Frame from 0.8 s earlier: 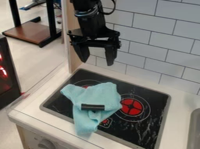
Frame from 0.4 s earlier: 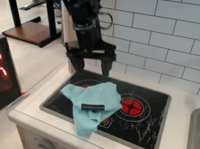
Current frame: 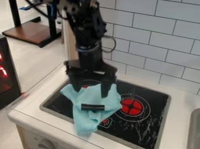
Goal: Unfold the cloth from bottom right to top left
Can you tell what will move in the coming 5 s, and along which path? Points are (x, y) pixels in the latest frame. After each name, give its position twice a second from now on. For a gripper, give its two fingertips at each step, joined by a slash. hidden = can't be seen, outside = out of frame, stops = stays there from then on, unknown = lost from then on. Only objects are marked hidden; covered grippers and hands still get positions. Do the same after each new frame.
light blue cloth: (93, 104) (92, 105) (92, 105) (93, 106) (91, 106) (90, 102) (90, 99) (90, 99) (90, 99) (89, 98) (89, 97)
black robot gripper: (78, 92)/(104, 97) (81, 104)/(104, 114) (84, 108)/(106, 123) (89, 106)/(108, 118) (97, 110)/(104, 115) (89, 87)/(94, 90) (84, 74)/(89, 75) (86, 75)/(90, 76) (85, 75)/(91, 77) (82, 65)/(94, 71) (80, 51)/(98, 59)

